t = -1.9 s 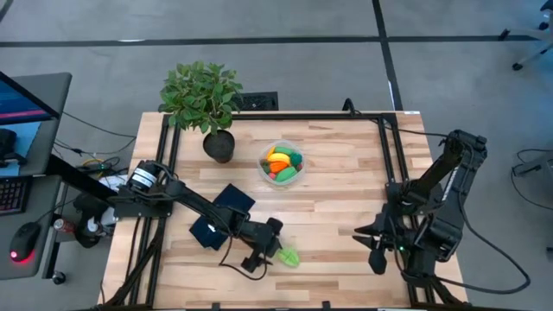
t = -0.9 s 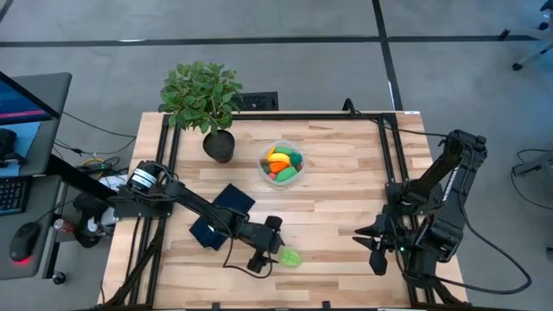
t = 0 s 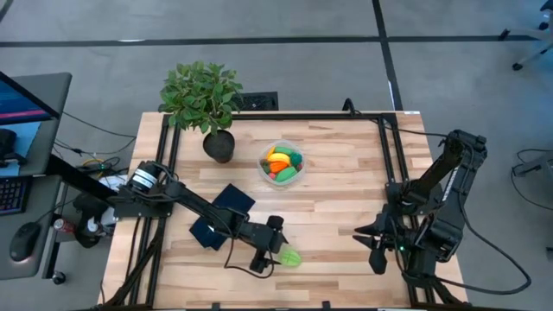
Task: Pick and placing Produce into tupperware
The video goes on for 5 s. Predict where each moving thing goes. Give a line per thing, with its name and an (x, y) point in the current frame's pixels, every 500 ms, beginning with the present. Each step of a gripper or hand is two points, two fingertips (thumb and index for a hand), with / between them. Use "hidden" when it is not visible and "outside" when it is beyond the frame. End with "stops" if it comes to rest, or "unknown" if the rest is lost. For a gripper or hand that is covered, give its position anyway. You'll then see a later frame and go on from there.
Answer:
light green toy vegetable: (289, 257) (291, 260) (292, 263) (294, 264) (299, 257) (304, 251) (309, 238) (314, 202) (307, 169) (287, 152) (280, 153)
robot's left gripper: (287, 245)/(280, 264) (294, 256)/(286, 274) (300, 258)/(290, 276) (298, 257)/(290, 273) (298, 258)/(292, 271) (301, 250)/(297, 264) (312, 233)/(308, 247) (320, 201)/(319, 215) (309, 162)/(310, 176) (291, 147)/(295, 159) (276, 140)/(281, 151)
robot's right gripper: (354, 236)/(355, 231) (351, 241)/(353, 236) (349, 246)/(352, 241) (349, 248)/(351, 243) (349, 248)/(351, 243) (349, 248)/(352, 243) (354, 252)/(356, 246) (357, 256)/(359, 250) (355, 250)/(357, 245) stops

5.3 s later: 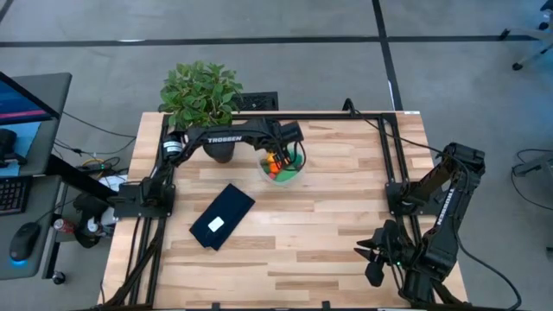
robot's left gripper: (276, 140)/(282, 151) (274, 146)/(280, 156) (277, 149)/(282, 161) (276, 150)/(283, 162) (293, 150)/(297, 165) (296, 147)/(298, 166) (282, 151)/(285, 169) (261, 149)/(265, 167) (259, 146)/(262, 164) (261, 156)/(262, 175) (257, 160)/(257, 180)
robot's right gripper: (355, 248)/(358, 243) (355, 248)/(358, 243) (355, 248)/(358, 243) (354, 247)/(356, 242) (354, 242)/(357, 237) (356, 231)/(358, 225) (365, 209)/(367, 203) (377, 179)/(378, 173) (385, 168)/(385, 162) (389, 176)/(387, 168) (375, 180)/(373, 173)

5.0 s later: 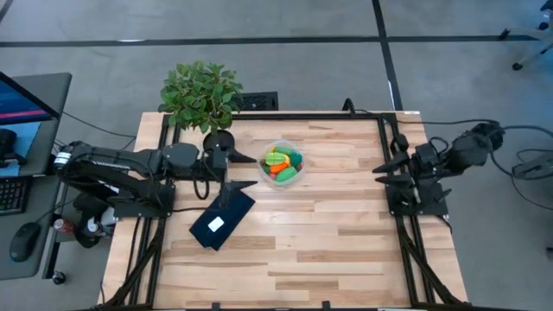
robot's left gripper: (258, 161)/(258, 181) (245, 155)/(246, 174) (242, 150)/(244, 170) (242, 150)/(244, 169) (242, 155)/(244, 175) (239, 154)/(242, 173) (238, 156)/(242, 176) (237, 161)/(240, 180) (234, 163)/(238, 183) (234, 167)/(237, 187) (233, 170)/(236, 190)
robot's right gripper: (375, 180)/(373, 173) (385, 172)/(382, 166) (373, 181)/(370, 176) (361, 194)/(358, 189) (360, 185)/(357, 180) (361, 176)/(360, 171) (356, 180)/(354, 175) (351, 183)/(349, 178) (345, 178)/(345, 174) (345, 184)/(345, 179) (345, 183)/(345, 179)

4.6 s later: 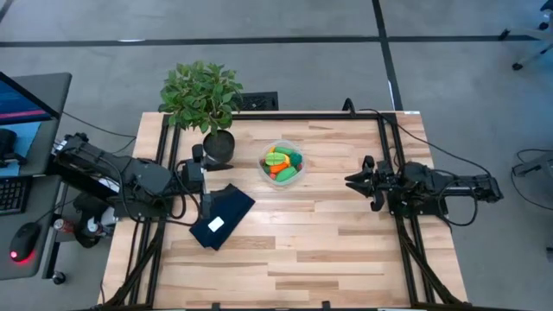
robot's left gripper: (234, 167)/(237, 187) (232, 167)/(235, 187) (230, 167)/(229, 188) (217, 164)/(218, 183) (213, 169)/(212, 187) (211, 168)/(208, 186) (215, 174)/(212, 192) (213, 175)/(211, 193) (212, 176)/(211, 195) (217, 177)/(216, 196) (217, 175)/(216, 195)

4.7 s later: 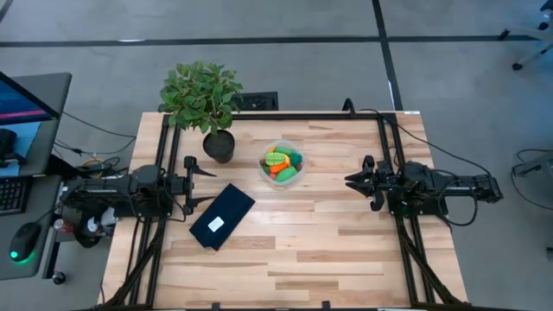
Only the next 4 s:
human hand: outside outside outside outside outside (5, 244)/(26, 229) (2, 242)/(18, 229) stops

